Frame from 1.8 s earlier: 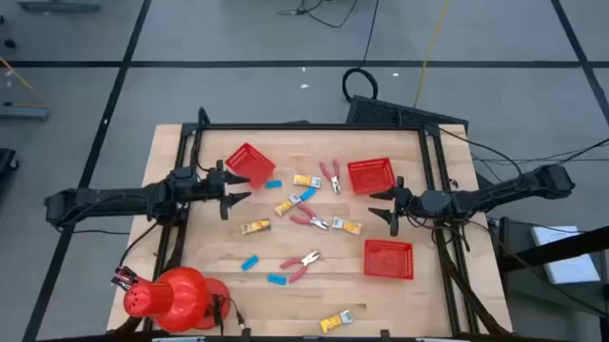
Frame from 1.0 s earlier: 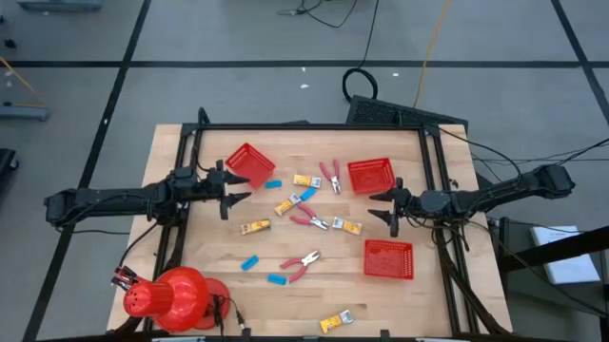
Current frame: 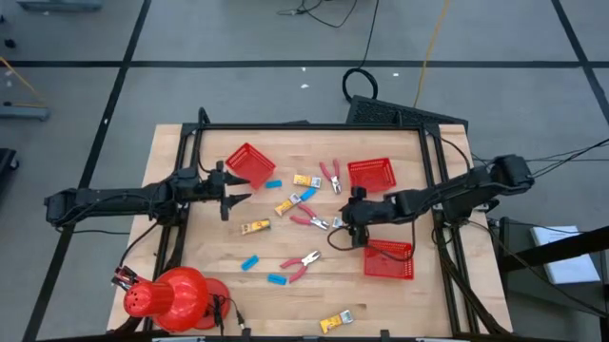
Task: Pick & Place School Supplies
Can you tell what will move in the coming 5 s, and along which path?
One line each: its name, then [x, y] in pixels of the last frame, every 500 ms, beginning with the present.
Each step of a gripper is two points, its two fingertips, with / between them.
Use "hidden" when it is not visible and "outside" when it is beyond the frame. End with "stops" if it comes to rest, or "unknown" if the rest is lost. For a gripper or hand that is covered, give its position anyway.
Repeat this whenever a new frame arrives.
yellow glue tube: [347, 226] [347, 226] [347, 226] [347, 226] [350, 210] [355, 189] [367, 174] [370, 177] hidden [370, 177] [370, 177]
robot's right gripper: [339, 226]/[339, 212] [345, 234]/[344, 221] [342, 234]/[342, 220] [338, 231]/[338, 223] [332, 224]/[332, 220] [342, 185]/[343, 181] [359, 174]/[360, 170] [361, 180]/[366, 166] [344, 207]/[345, 190] [340, 286]/[336, 267] [335, 322]/[329, 302]

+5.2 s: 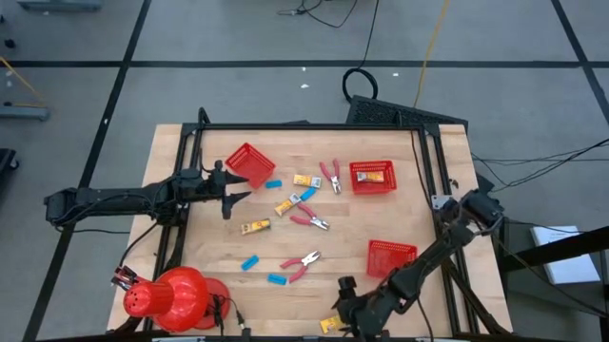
yellow glue tube: [337, 321] [337, 321] [336, 321] [334, 319] [323, 286] [343, 230] [366, 187] [367, 178] [367, 179] [369, 186] [369, 186]
robot's right gripper: [339, 330]/[333, 310] [340, 332]/[336, 313] [339, 327]/[337, 318] [337, 323]/[335, 316] [322, 287]/[321, 280] [342, 229]/[343, 222] [364, 187]/[366, 182] [366, 180]/[367, 175] [365, 182]/[368, 174] [356, 176]/[361, 161] [319, 188]/[321, 172]

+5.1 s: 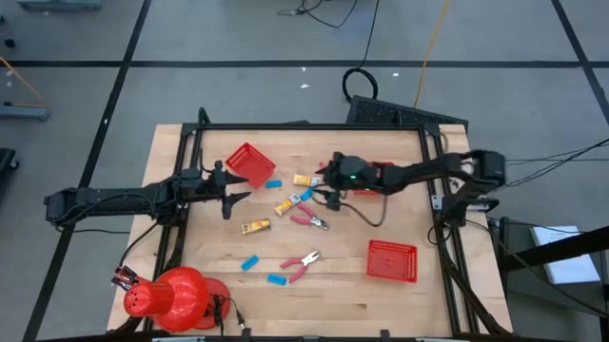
yellow glue tube: [307, 181] [307, 181] [307, 181] [308, 179] [308, 180] [306, 182] [321, 180] [338, 176] [365, 177] [371, 178] [372, 178]
robot's right gripper: [312, 188]/[314, 172] [301, 184]/[304, 170] [303, 186]/[305, 172] [307, 183]/[310, 169] [310, 188]/[312, 175] [308, 187]/[308, 183] [298, 176]/[299, 172] [330, 176]/[331, 173] [369, 181]/[370, 178] [371, 182]/[373, 177] [366, 180]/[372, 168]

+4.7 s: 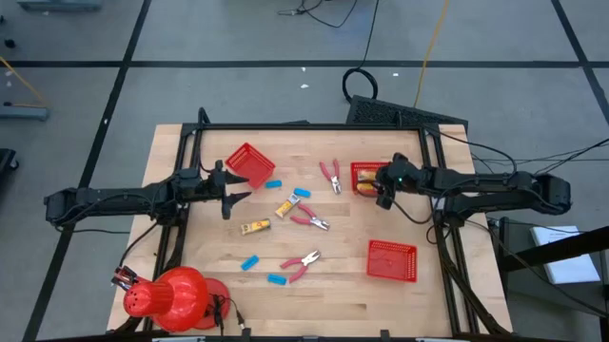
yellow glue tube: [256, 226] [256, 226] [256, 226] [256, 226] [257, 226] hidden hidden hidden hidden [294, 168] [334, 174]
robot's left gripper: [250, 180]/[252, 193] [253, 193]/[255, 205] [259, 212]/[260, 225] [261, 228]/[263, 240] [260, 222]/[262, 235] [255, 219]/[258, 232] [255, 223]/[256, 227] [254, 203]/[255, 207] [254, 174]/[256, 178] [297, 169]/[298, 173] [340, 176]/[340, 180]
robot's right gripper: [370, 183]/[375, 172] [360, 183]/[365, 170] [355, 208]/[358, 192] [359, 225]/[361, 209] [360, 227]/[362, 211] [360, 227]/[362, 211] [361, 226]/[363, 211] [361, 225]/[362, 213] [359, 227]/[361, 215] [358, 220]/[360, 208] [362, 201]/[367, 189]

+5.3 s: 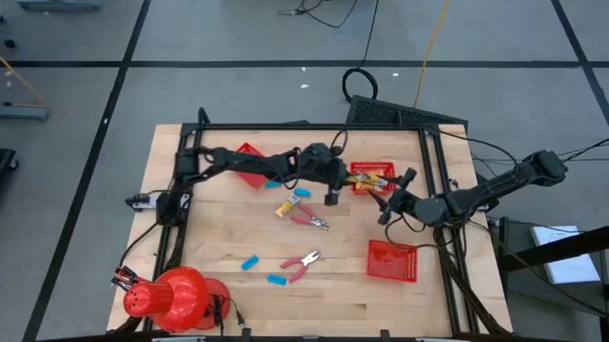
yellow glue tube: [287, 205] [287, 205] [287, 205] [287, 205] [287, 205] [287, 205] [288, 205] [289, 204] [293, 202] [305, 193] [323, 179]
robot's left gripper: [355, 178]/[355, 181] [365, 171]/[365, 175] [366, 168]/[366, 176] [364, 170]/[364, 181] [315, 196]/[314, 208] [291, 193]/[294, 204] [289, 199]/[294, 210] [288, 201]/[293, 211] [293, 202]/[295, 205] [307, 192]/[309, 196] [325, 175]/[326, 179]
robot's right gripper: [368, 190]/[376, 176] [373, 186]/[381, 173] [372, 186]/[381, 173] [369, 194]/[376, 180] [360, 212]/[363, 198] stops

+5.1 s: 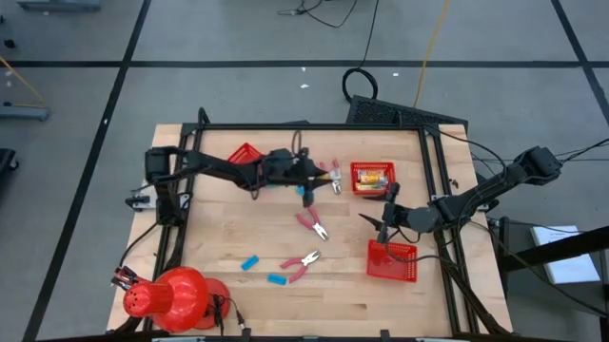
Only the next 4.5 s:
yellow glue tube: [327, 176] [359, 175] [369, 171] [372, 174] [377, 169] stops
robot's left gripper: [332, 176]/[332, 180] [363, 175]/[363, 179] [372, 172]/[372, 175] [372, 169]/[372, 179] [363, 172]/[363, 183] [335, 174]/[335, 185] [282, 195]/[282, 207] [261, 198]/[263, 209] stops
robot's right gripper: [358, 213]/[362, 198] [358, 213]/[362, 198] [358, 213]/[362, 198] [358, 213]/[362, 198] [358, 214]/[361, 200] [359, 219]/[362, 204] [355, 221]/[357, 207] [315, 233]/[315, 219] [300, 233]/[300, 219] [303, 229]/[304, 216]

